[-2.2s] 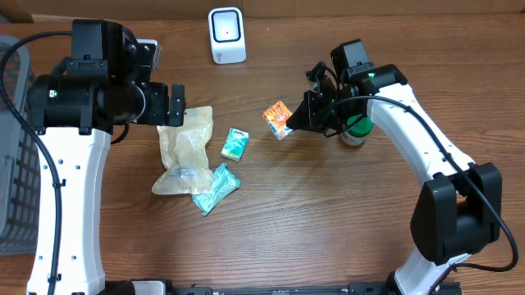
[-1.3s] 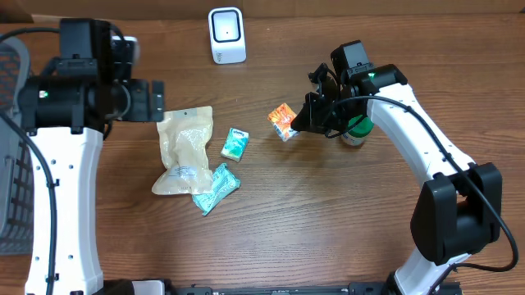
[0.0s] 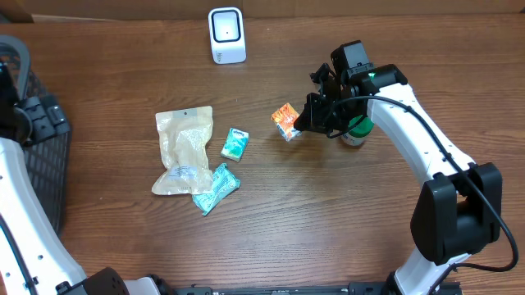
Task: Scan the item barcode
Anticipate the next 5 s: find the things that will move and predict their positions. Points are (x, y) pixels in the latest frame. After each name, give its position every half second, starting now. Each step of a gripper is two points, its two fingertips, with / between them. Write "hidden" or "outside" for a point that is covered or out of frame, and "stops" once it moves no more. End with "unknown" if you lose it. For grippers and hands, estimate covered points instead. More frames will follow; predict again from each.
orange tissue pack: (286, 122) (276, 99) (250, 23) (231, 31) (218, 39) (212, 20) hidden hidden hidden (284, 10) (294, 45)
robot's left gripper: (2, 140)/(58, 120) outside/(48, 124) stops
robot's right gripper: (298, 128)/(298, 128) (288, 106)/(288, 106) (252, 1)/(252, 1) (235, 26)/(235, 26) (229, 43)/(229, 43) (222, 6)/(222, 6) (226, 15)/(226, 15) (230, 20)/(230, 20) (232, 24)/(232, 24) (286, 11)/(286, 11) (325, 97)/(325, 97)

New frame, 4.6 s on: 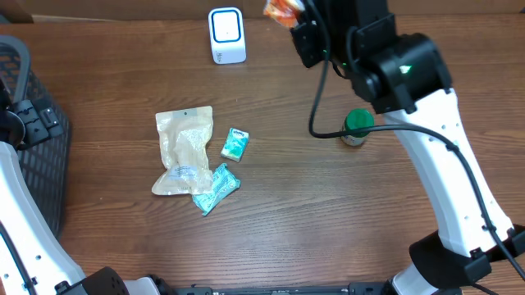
orange tissue pack: (284, 10) (297, 54) (310, 98) (317, 120) (320, 124) hidden (322, 126) stops
small teal tissue pack: (235, 144) (235, 144) (235, 144) (235, 144) (235, 144) (235, 144) (235, 144) (235, 146) (251, 152) (256, 147) (265, 148)
robot's right gripper: (305, 30)/(305, 30) (327, 102)/(327, 102) (323, 114)/(323, 114) (309, 123)/(344, 120) (291, 105)/(317, 104) (258, 129)/(270, 131) (237, 149)/(249, 152) (236, 159)/(240, 160) (262, 160)/(262, 160) (270, 152)/(270, 152) (268, 154)/(281, 142)

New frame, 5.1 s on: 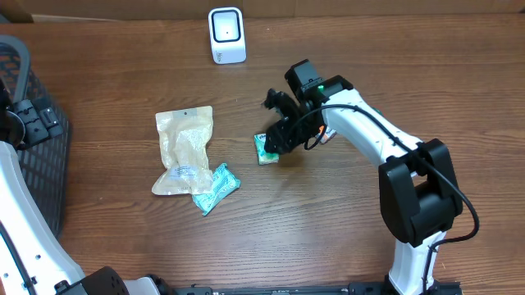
small teal tissue pack: (267, 148) (267, 148) (267, 149) (267, 149) (263, 99) (271, 95) (271, 97) (276, 111) (278, 90) hidden (221, 18)
robot's right gripper: (269, 150)/(284, 140) (274, 156)/(286, 159) (271, 156)/(281, 158) (275, 156)/(275, 156) (275, 112)/(275, 112) (282, 111)/(282, 111) (282, 110)/(282, 111) (287, 125)/(287, 125) (289, 122)/(289, 122) (264, 25)/(264, 25) (233, 11)/(233, 11)

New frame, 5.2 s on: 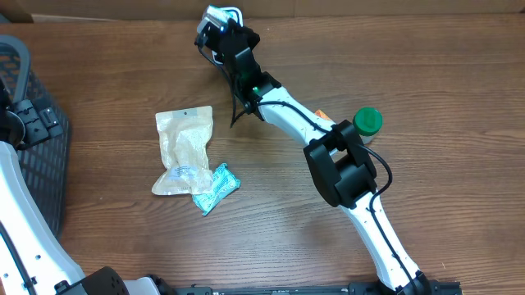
orange tissue pack: (322, 126) (322, 126) (322, 126) hidden (322, 126) (321, 126) (318, 126) (317, 126) (320, 126) (335, 127) (344, 128)
small teal tissue pack: (221, 18) (224, 21) (224, 24) (245, 32) (298, 68) (339, 125) (341, 126) (342, 127) (345, 127) (359, 126) (367, 126)
green-lidded jar: (365, 126) (365, 126) (365, 126) (365, 126) (365, 126) (365, 126) (368, 127) (368, 128) (371, 128) (385, 126) (394, 125)
robot's right gripper: (230, 23)/(230, 23) (236, 27)/(236, 27) (237, 29)/(237, 28) (248, 25)/(248, 25) (328, 99)/(328, 99) (343, 125)/(350, 126) (331, 122)/(350, 122) (301, 126)/(323, 125) (290, 136)/(308, 134) (311, 133)/(331, 134) (319, 127)/(340, 129)

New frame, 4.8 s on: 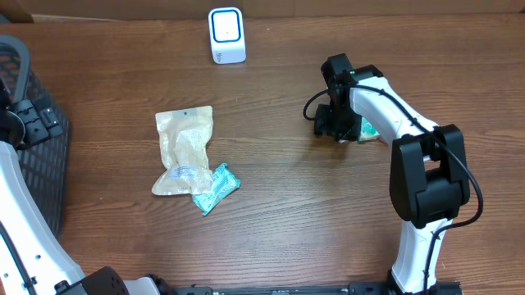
light blue wipes packet: (215, 189) (215, 189) (215, 189) (215, 189) (215, 189) (215, 189) (215, 188) (235, 175) (255, 163) (260, 160) (261, 159)
robot's right gripper: (319, 134)/(339, 136) (319, 116)/(341, 117) (306, 115)/(328, 115) (252, 151)/(274, 147) (228, 179)/(249, 175) (224, 182)/(238, 180) (230, 184)/(230, 184) (262, 159)/(262, 159) (272, 161)/(273, 161) (280, 157)/(298, 160) (271, 164)/(276, 165)

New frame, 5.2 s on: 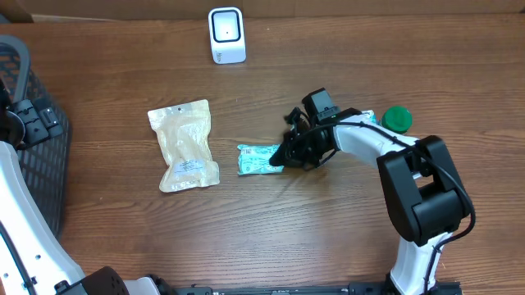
light blue wipes packet: (261, 159) (273, 149) (284, 141) (283, 121) (266, 21) hidden hidden hidden hidden (226, 18) (226, 20)
robot's right gripper: (273, 162)/(274, 162) (286, 139)/(286, 139) (301, 154)/(301, 154) (305, 136)/(305, 136) (286, 22)/(286, 22) outside outside outside (237, 6)/(237, 6) (239, 16)/(239, 16) (238, 10)/(237, 9)

